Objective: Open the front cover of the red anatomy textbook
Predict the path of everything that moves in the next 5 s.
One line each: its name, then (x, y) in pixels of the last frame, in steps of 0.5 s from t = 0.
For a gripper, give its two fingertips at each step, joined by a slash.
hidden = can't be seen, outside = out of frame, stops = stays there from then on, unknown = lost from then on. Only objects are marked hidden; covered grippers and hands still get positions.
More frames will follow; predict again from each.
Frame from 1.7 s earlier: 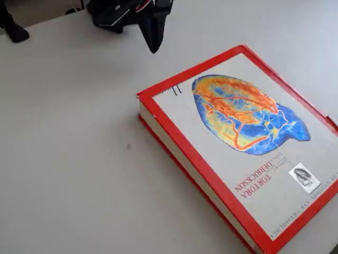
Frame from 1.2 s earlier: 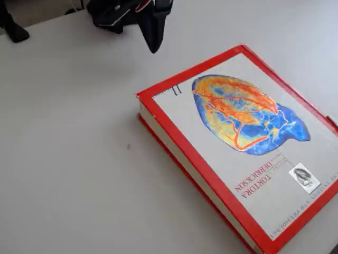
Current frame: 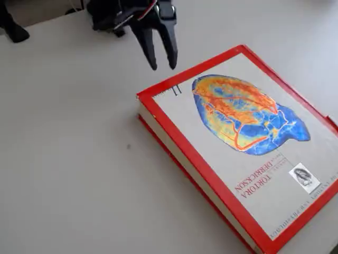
red textbook front cover: (247, 139) (247, 139) (247, 139) (247, 139) (247, 139) (261, 114) (279, 83) (297, 52) (301, 50) (305, 48) (306, 60)
black robot gripper: (155, 69)/(173, 69) (154, 75)/(173, 77) (154, 80)/(173, 85) (153, 84)/(172, 89) (151, 87)/(171, 92) outside outside outside outside outside outside

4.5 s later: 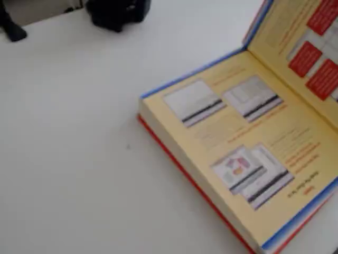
red textbook front cover: (305, 48) (306, 60) (306, 68) stops
black robot gripper: outside outside outside outside (165, 36)/(168, 35) (163, 40)/(166, 40) (161, 46)/(164, 45) (158, 51)/(161, 50) (158, 51)/(161, 50) (161, 53)/(163, 52) (164, 57)/(167, 56)

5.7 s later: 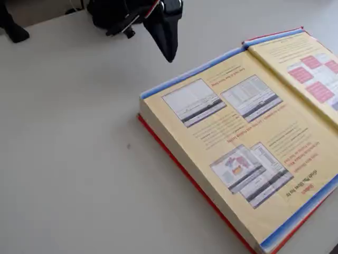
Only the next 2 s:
black robot gripper: (170, 62)/(172, 61) (167, 62)/(170, 61) (164, 62)/(167, 61) stops

